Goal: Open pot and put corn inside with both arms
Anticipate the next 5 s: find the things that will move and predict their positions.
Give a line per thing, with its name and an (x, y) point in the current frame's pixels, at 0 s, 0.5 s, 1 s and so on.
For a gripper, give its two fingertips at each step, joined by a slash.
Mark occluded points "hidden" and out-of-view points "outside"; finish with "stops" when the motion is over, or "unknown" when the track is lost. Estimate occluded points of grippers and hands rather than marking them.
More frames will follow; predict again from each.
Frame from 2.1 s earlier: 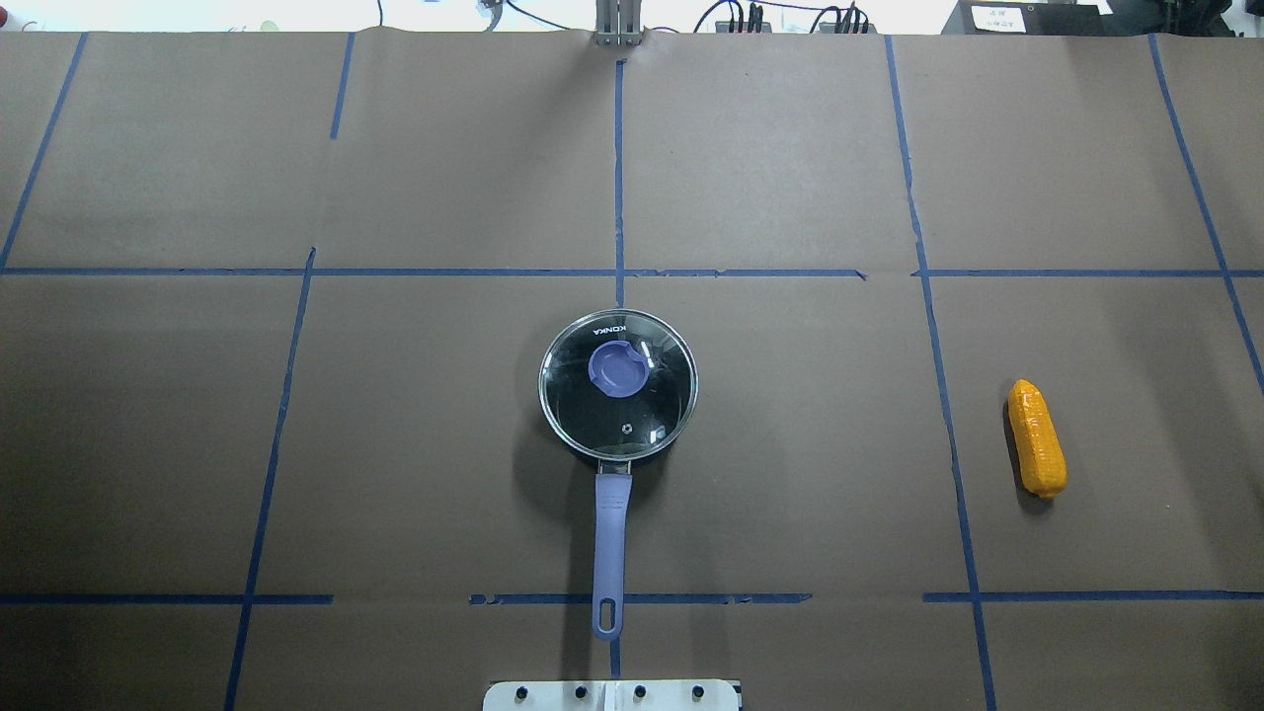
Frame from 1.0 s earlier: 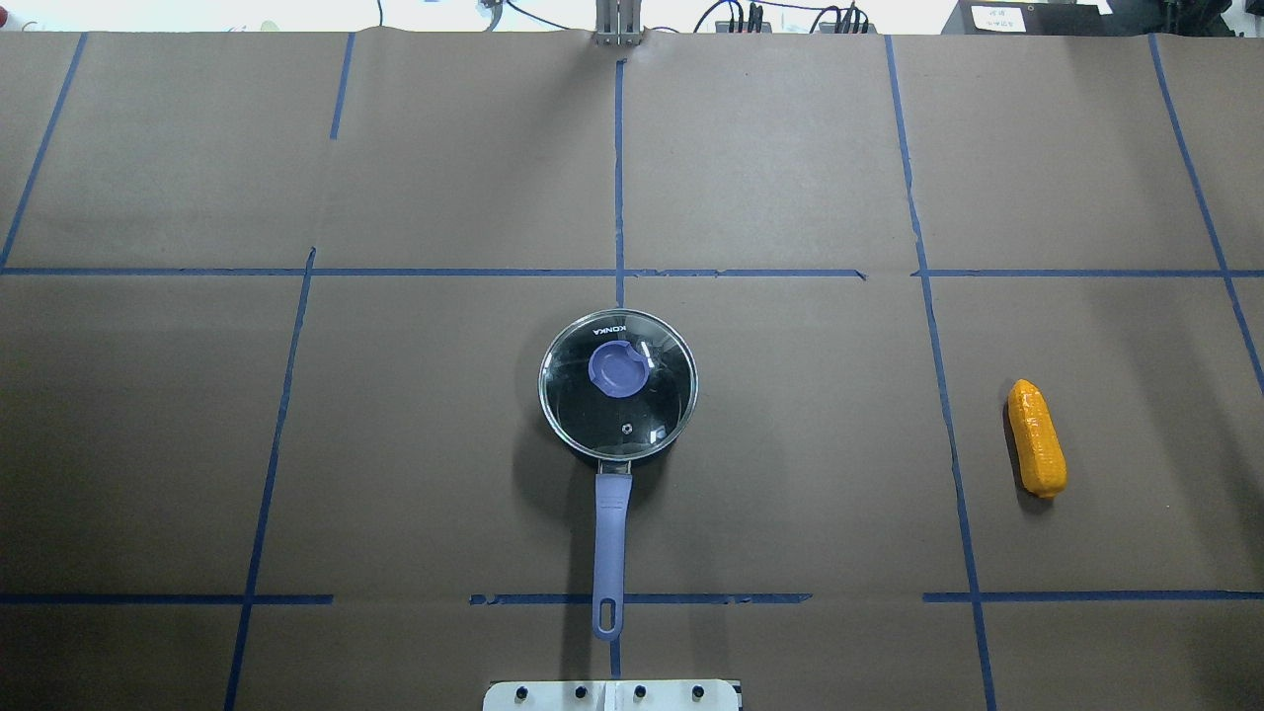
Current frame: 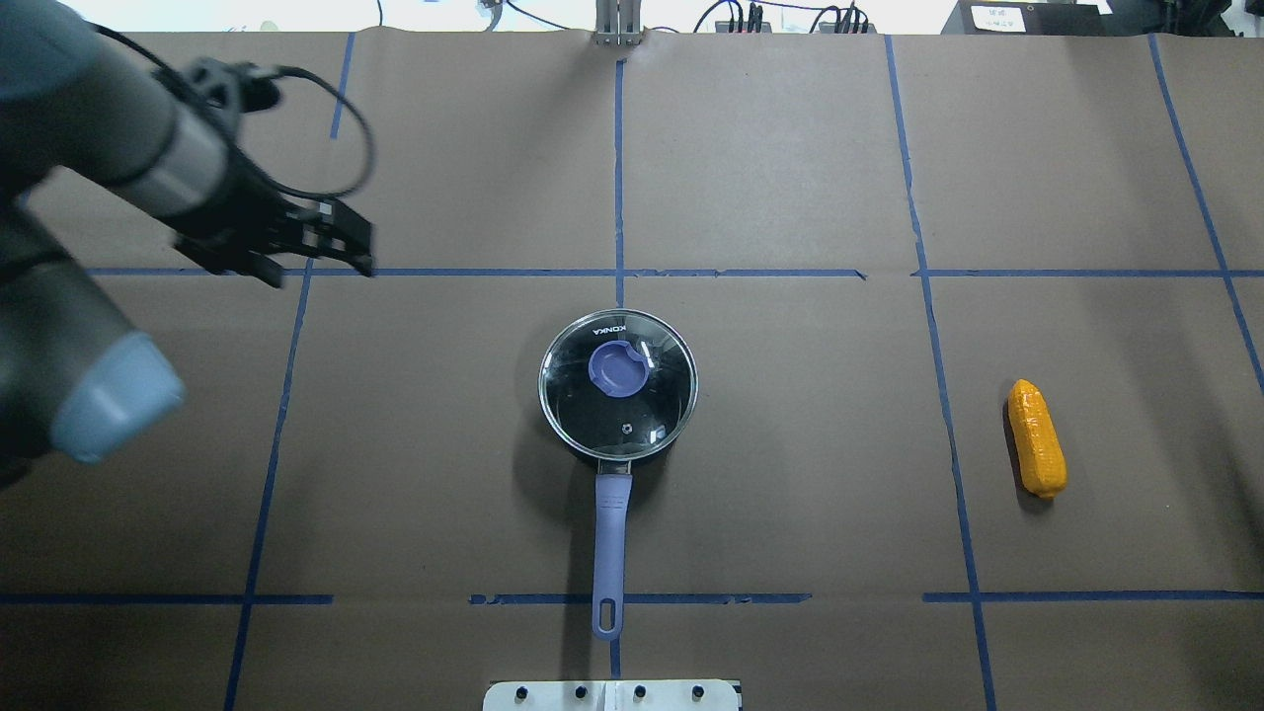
glass lid with blue knob: (618, 383) (618, 383) (618, 383) (618, 383) (618, 383) (603, 378) (577, 369) (499, 356) (391, 340) (433, 389) (435, 405)
robot's left gripper: (284, 278)/(368, 268) (475, 309)/(558, 287) (554, 329)/(634, 304) (565, 364)/(644, 342) (573, 379)/(649, 358) (587, 382)/(642, 368) (581, 375)/(640, 361) (414, 328)/(476, 325) (363, 339)/(422, 336) (401, 383)/(454, 379) (395, 395)/(454, 391)

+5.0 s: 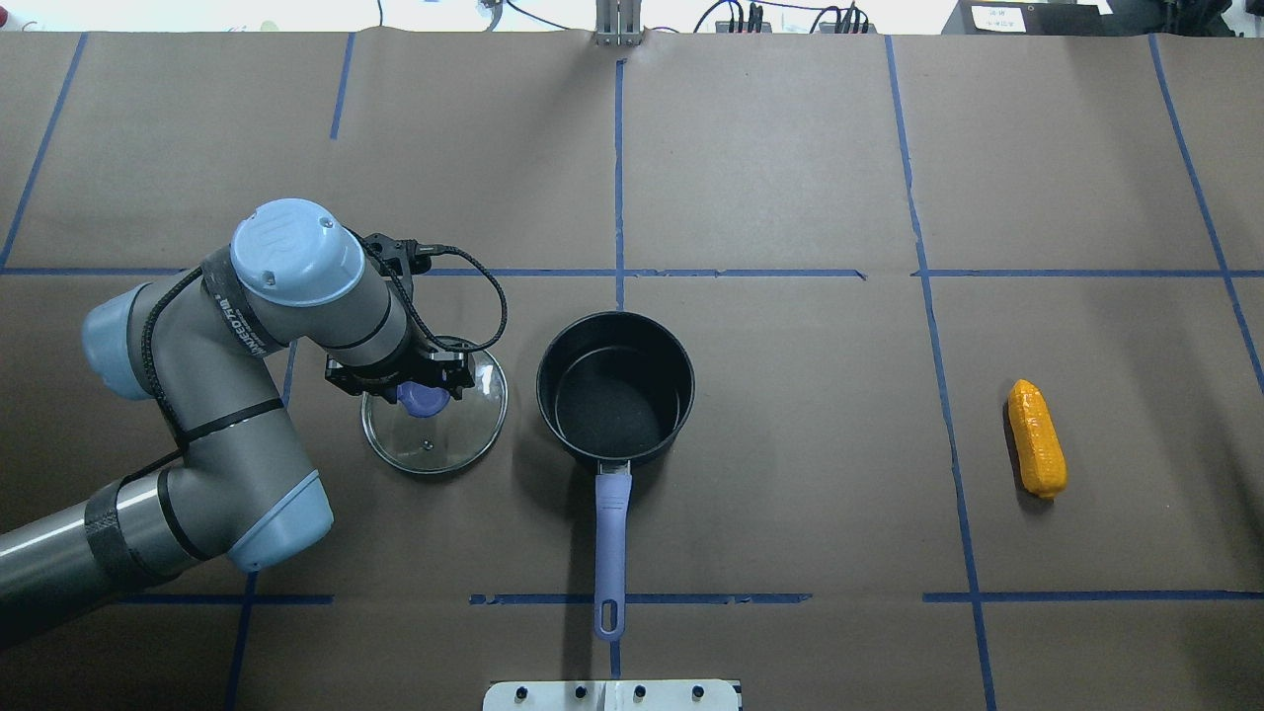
yellow corn cob: (1037, 438) (1037, 438) (1037, 438) (1037, 438) (1037, 438) (1037, 438) (1014, 433) (888, 404) (762, 375) (650, 352) (634, 371)
robot's left gripper: (396, 395)/(454, 391) (342, 360)/(423, 362) (52, 256)/(141, 280) outside outside outside stops
robot's right gripper: outside outside outside (1167, 293)/(1243, 289) (1077, 382)/(1149, 385) (992, 419)/(1061, 419) (985, 426)/(1033, 425) (972, 422)/(1001, 422) (791, 352)/(824, 351) (615, 322)/(649, 322) (572, 354)/(619, 350)

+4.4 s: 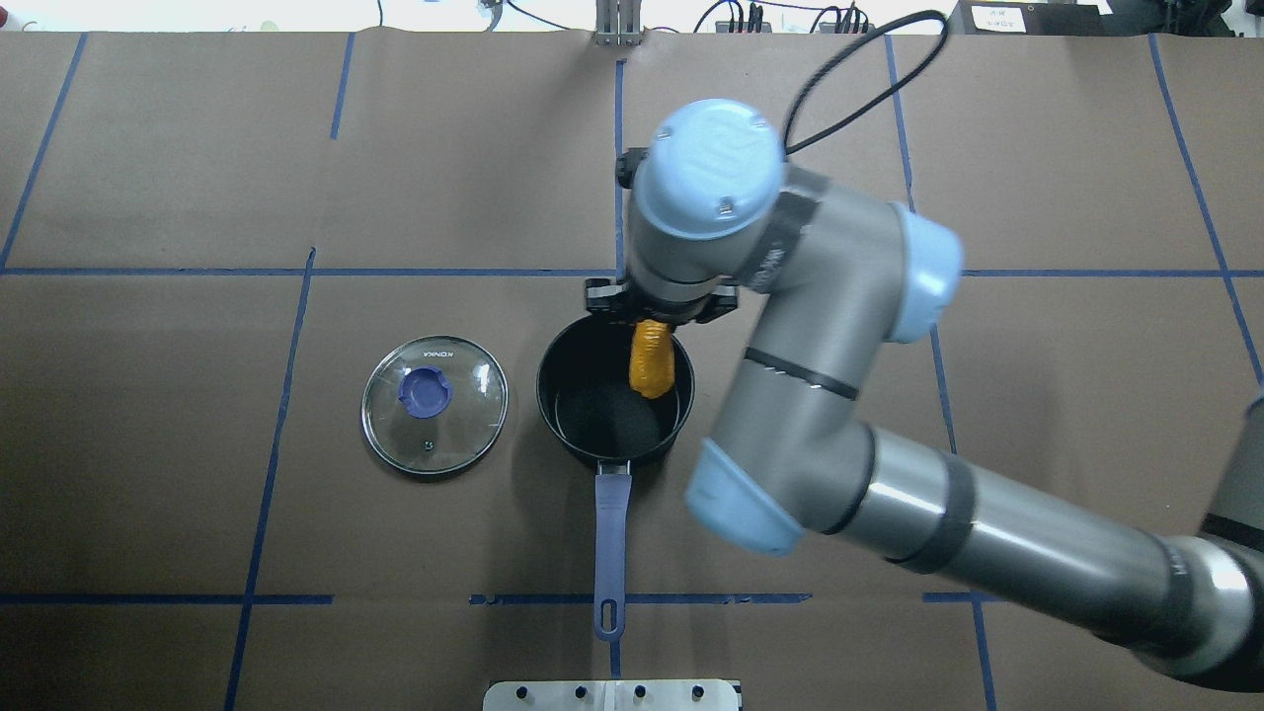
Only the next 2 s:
yellow corn cob: (652, 350) (636, 369) (620, 388) (608, 403) (608, 403)
robot's right gripper: (632, 321)/(666, 320) (578, 351)/(613, 349) (561, 349)/(642, 341) (749, 241)/(824, 226) (1127, 208)/(1192, 181)

